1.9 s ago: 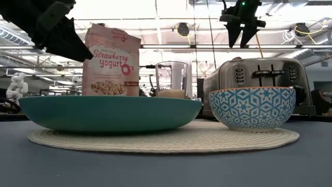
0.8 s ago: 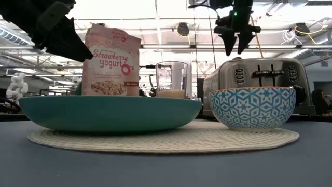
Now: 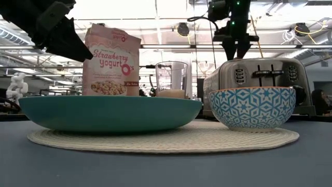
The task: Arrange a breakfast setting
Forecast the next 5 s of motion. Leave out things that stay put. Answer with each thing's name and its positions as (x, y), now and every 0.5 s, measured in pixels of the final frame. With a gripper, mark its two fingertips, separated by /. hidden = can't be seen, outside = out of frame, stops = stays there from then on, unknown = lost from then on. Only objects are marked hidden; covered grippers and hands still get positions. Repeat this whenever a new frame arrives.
brown bagel: (237, 71) (237, 71) (237, 71) (237, 66) (237, 51) (223, 29) (200, 10) (168, 25) (138, 43) (113, 76) (104, 83)
robot's right gripper: (230, 62)/(238, 61) (232, 62)/(237, 62) (234, 62)/(236, 62) (233, 59)/(235, 59) (233, 41)/(235, 41) (222, 17)/(223, 19) outside/(203, 0) outside (143, 23)/(144, 25) (121, 60)/(121, 60) (114, 65)/(114, 64)

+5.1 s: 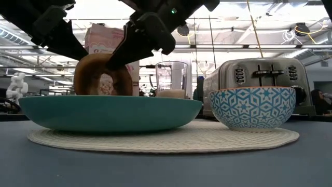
brown bagel: (103, 83) (97, 92) (96, 94) (90, 97) hidden hidden hidden hidden hidden hidden hidden
robot's left gripper: (86, 60)/(91, 59) (86, 59)/(92, 59) (86, 59)/(92, 59) (86, 59)/(92, 59) (86, 59)/(92, 59) (86, 60)/(92, 59) (97, 50)/(98, 44) (104, 40)/(103, 33) (103, 41)/(104, 32) (103, 41)/(104, 32) (96, 36)/(92, 24)
robot's right gripper: (113, 65)/(113, 64) (108, 78)/(108, 76) (108, 79)/(108, 77) (106, 78)/(104, 76) (105, 77)/(105, 75) (161, 2)/(154, 14) outside outside outside outside outside

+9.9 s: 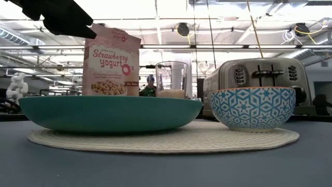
dark red apple: hidden hidden hidden hidden hidden hidden hidden hidden (173, 1) (168, 12) (162, 23)
robot's right gripper: outside outside outside outside outside outside outside outside outside (169, 16)/(165, 33) (164, 1)/(160, 21)

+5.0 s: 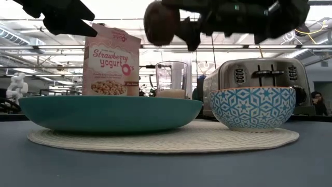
dark red apple: (162, 23) (152, 69) (154, 89) (156, 95) (157, 96) (157, 96) (160, 96) (177, 97) stops
robot's right gripper: (164, 1)/(160, 21) (155, 46)/(153, 60) (156, 69)/(154, 81) (157, 77)/(155, 87) (158, 76)/(155, 87) (158, 77)/(155, 87) (158, 76)/(155, 88) (158, 75)/(155, 88) (154, 46)/(151, 65) outside/(155, 19) (142, 6)/(145, 30)

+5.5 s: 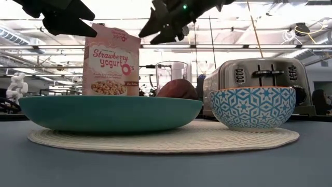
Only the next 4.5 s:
robot's right gripper: (142, 36)/(153, 43) (158, 60)/(168, 62) (156, 76)/(165, 77) (153, 74)/(162, 76) (151, 81)/(160, 83) (152, 80)/(161, 82) (153, 72)/(161, 73) (155, 71)/(162, 76) (155, 80)/(161, 83) (155, 80)/(161, 84)

